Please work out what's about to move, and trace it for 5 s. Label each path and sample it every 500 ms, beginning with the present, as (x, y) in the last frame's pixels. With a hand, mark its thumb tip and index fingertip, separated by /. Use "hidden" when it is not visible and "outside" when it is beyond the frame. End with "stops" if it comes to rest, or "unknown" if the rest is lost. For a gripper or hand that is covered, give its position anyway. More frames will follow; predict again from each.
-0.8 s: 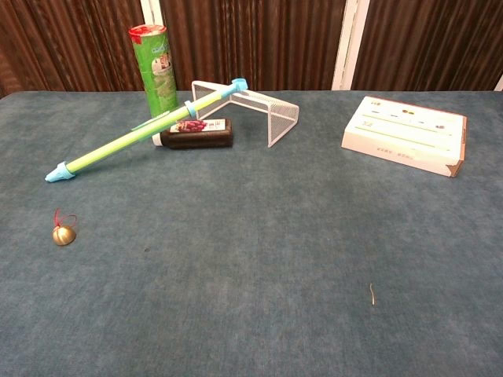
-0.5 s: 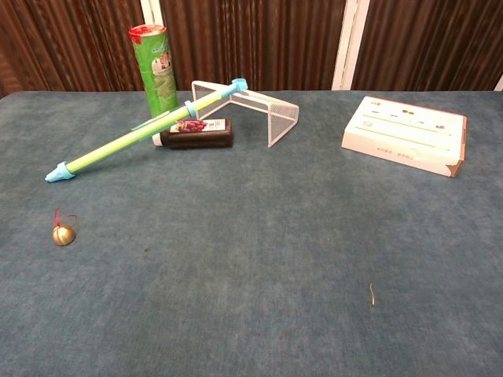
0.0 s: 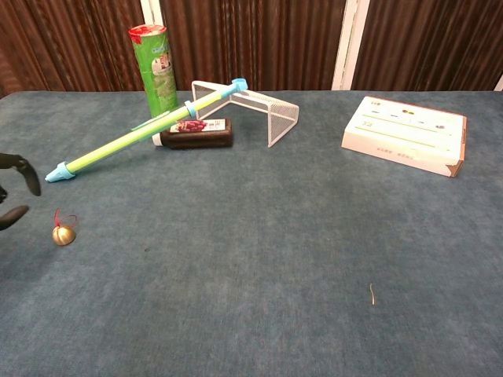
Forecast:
small brass bell with red string: (64, 234) (64, 234) (64, 234) (64, 234) (64, 235) (64, 236) (63, 236) (63, 236) (63, 236) (62, 233) (61, 221)
black and white robot hand: (28, 207)/(38, 194) (50, 211)/(60, 200) (54, 222)/(62, 211) (57, 231)/(63, 221) (58, 231)/(62, 225) (58, 230)/(62, 226) (57, 231)/(60, 226) (57, 231)/(58, 227) (57, 230)/(58, 227) (55, 227)/(56, 223) (53, 215)/(54, 212)

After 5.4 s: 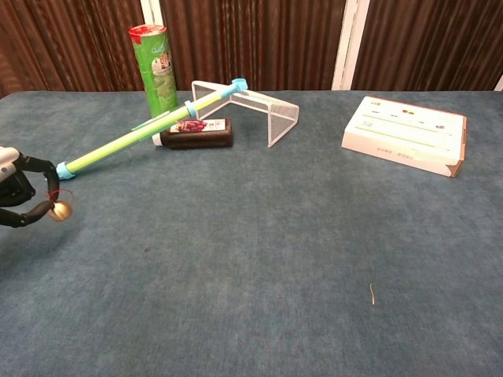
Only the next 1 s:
small brass bell with red string: (61, 210) (60, 219) (64, 228)
black and white robot hand: (52, 204)/(53, 200) (54, 213)/(55, 209) (51, 214)/(70, 178)

